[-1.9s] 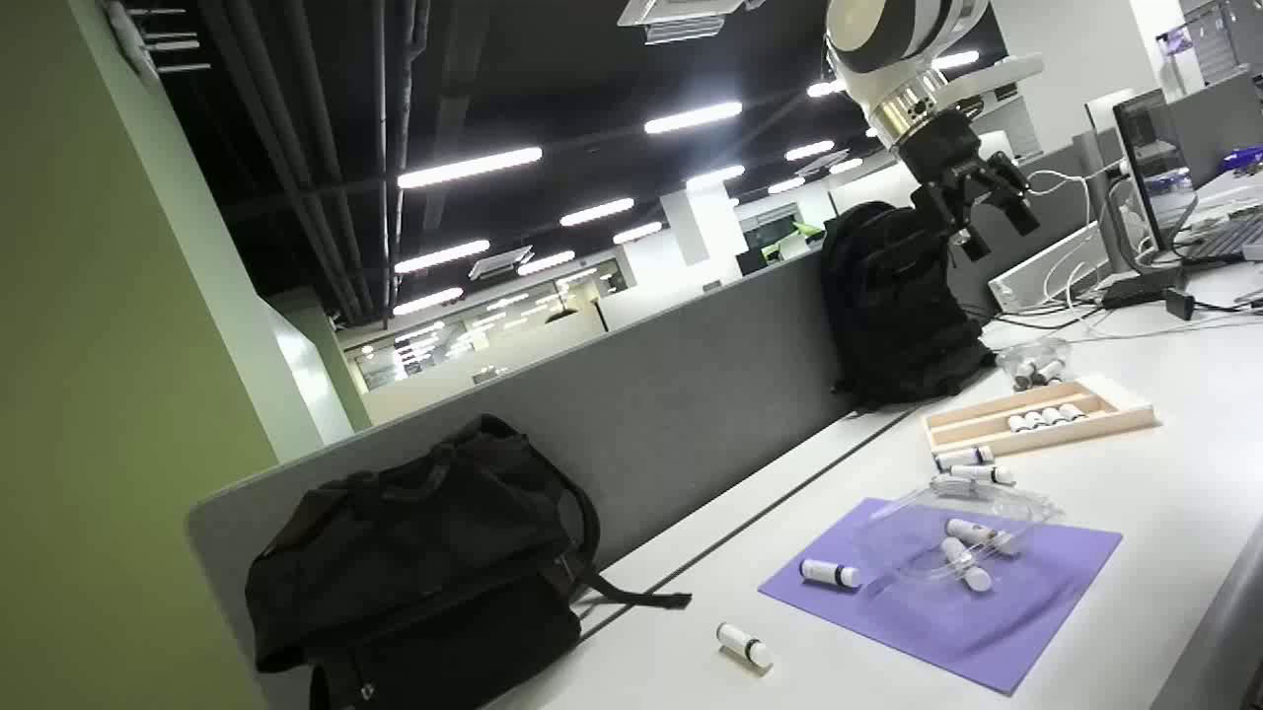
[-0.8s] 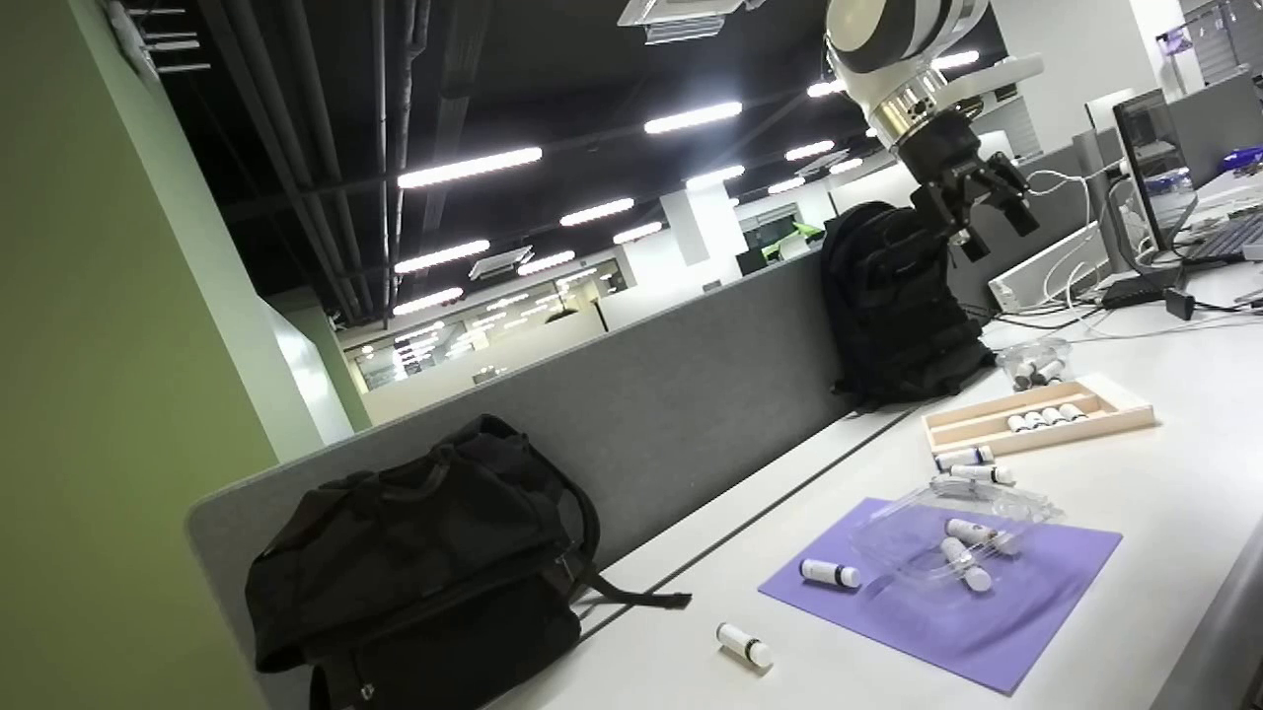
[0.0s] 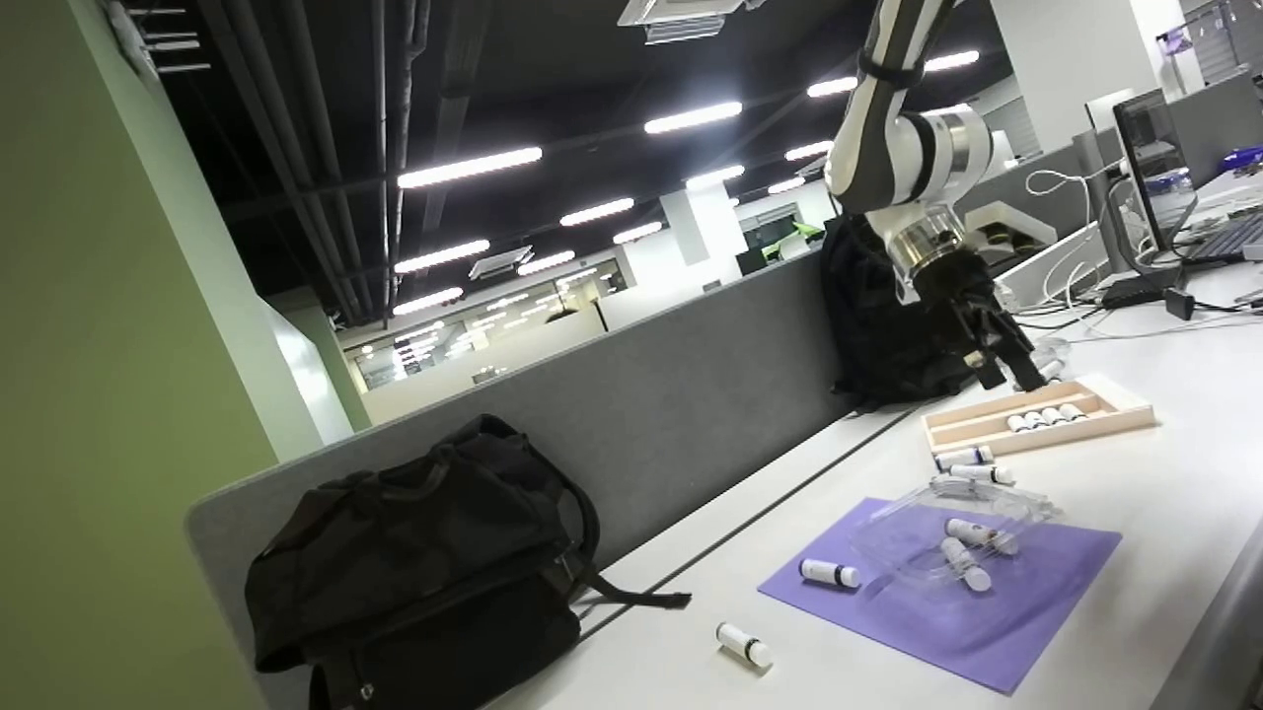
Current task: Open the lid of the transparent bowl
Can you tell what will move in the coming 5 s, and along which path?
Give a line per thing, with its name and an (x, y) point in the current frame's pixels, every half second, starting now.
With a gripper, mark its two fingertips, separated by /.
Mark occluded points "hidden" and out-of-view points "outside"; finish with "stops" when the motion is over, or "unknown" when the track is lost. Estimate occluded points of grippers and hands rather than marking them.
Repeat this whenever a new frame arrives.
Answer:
gripper: (1035, 389)/(999, 386) (1071, 458)/(1031, 452) (1089, 472)/(1043, 463) (1089, 473)/(1044, 464) (1089, 474)/(1044, 464) (1097, 525)/(1057, 511) (1151, 554)/(1107, 530) (1134, 516)/(1091, 494) (1092, 476)/(1056, 462) (1070, 471)/(1036, 449) (1066, 481)/(1031, 451)

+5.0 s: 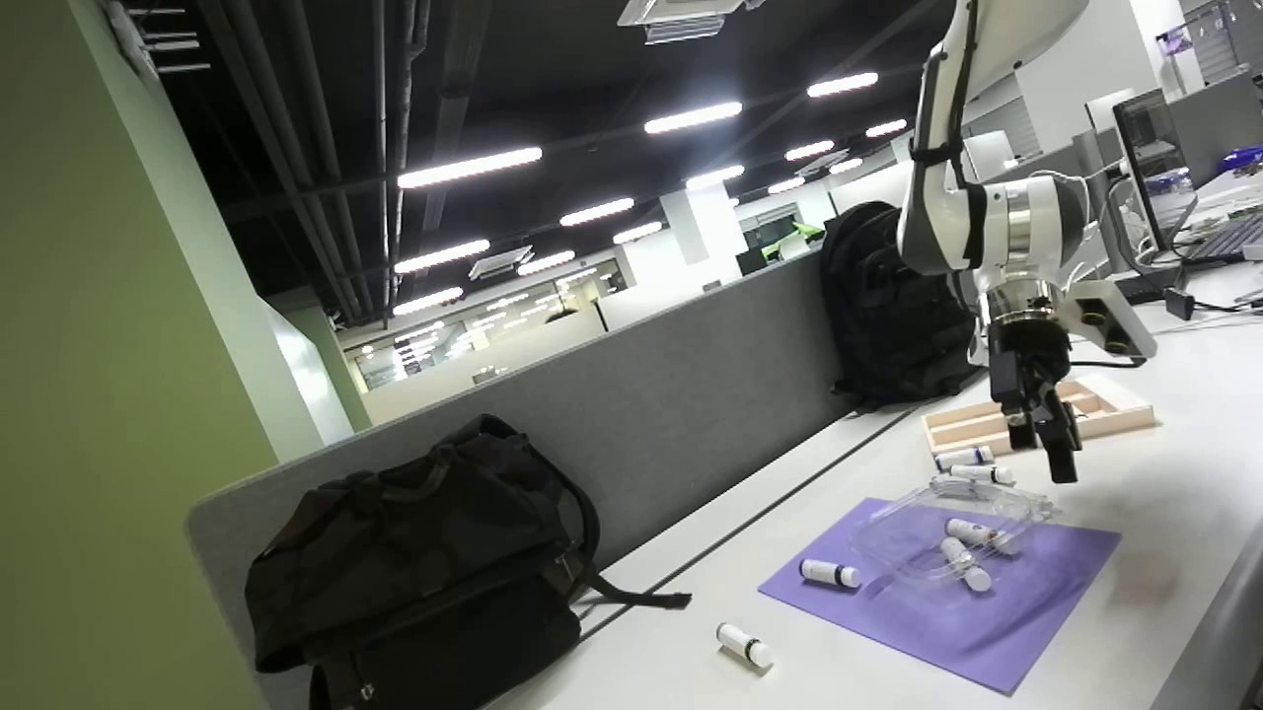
transparent plastic lid: (961, 503) (961, 503) (960, 503) (956, 503) (945, 503) (929, 503) (913, 503) (906, 505) (899, 506) (891, 503) (884, 493)
transparent plastic bowl: (951, 544) (951, 544) (951, 544) (950, 544) (946, 544) (940, 544) (933, 542) (928, 543) stops
small white bottle: (965, 564) (965, 564) (965, 564) (965, 564) (965, 564) (962, 563) (951, 560) (923, 559) (895, 557) (877, 557) (878, 558)
small white bottle: (981, 536) (981, 536) (981, 536) (981, 536) (981, 536) (976, 536) (966, 534) (960, 532) (953, 530) stops
gripper: (1066, 481)/(1031, 451) (1064, 495)/(1026, 460) (1052, 495)/(1019, 454) (1043, 494)/(1016, 444) (1035, 492)/(1010, 435) (1016, 490)/(989, 427) (979, 480)/(953, 413) (951, 473)/(928, 408) (953, 475)/(931, 409) (954, 475)/(931, 409) (951, 457)/(930, 390)

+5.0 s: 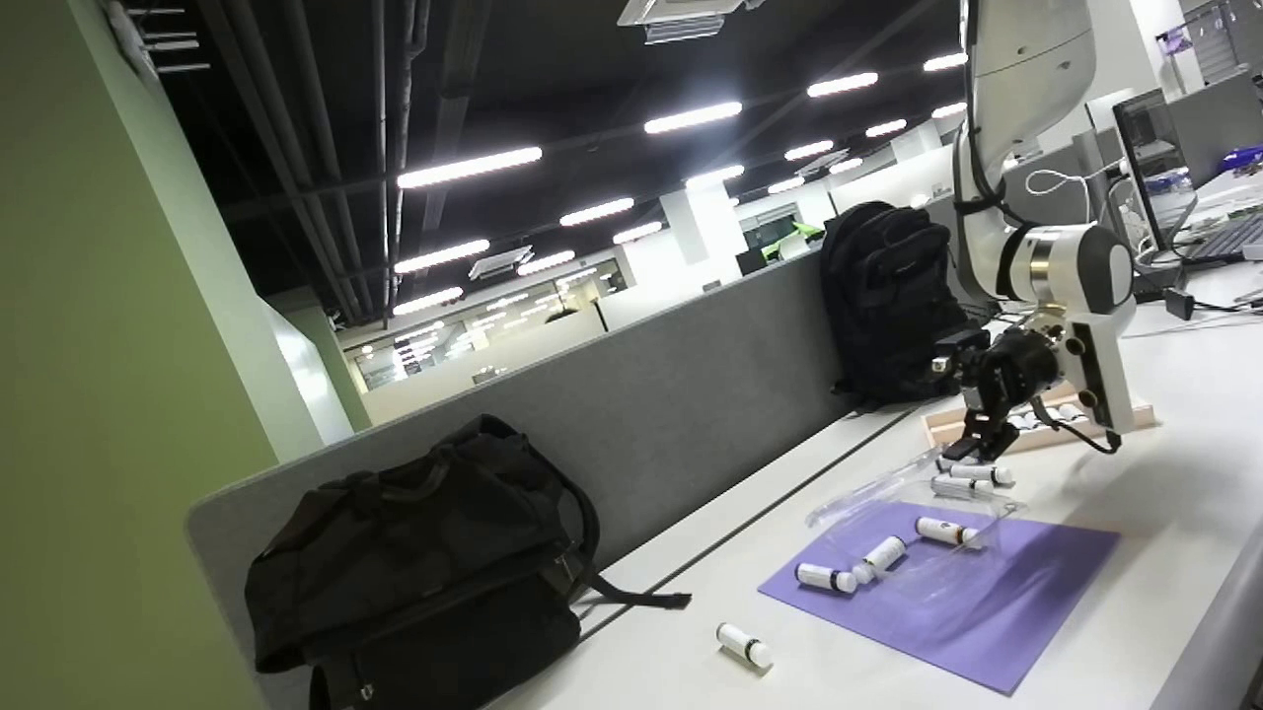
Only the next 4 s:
transparent plastic lid: (884, 493) (880, 482) (874, 472) (869, 465) (864, 462) (859, 459) (854, 456) (848, 456) (836, 484)
gripper: (951, 457)/(930, 390) (950, 441)/(929, 375) (942, 424)/(924, 360) (933, 412)/(916, 350) (923, 409)/(905, 349) (916, 412)/(896, 358) (904, 414)/(883, 364) (897, 414)/(875, 367) (885, 407)/(863, 364)

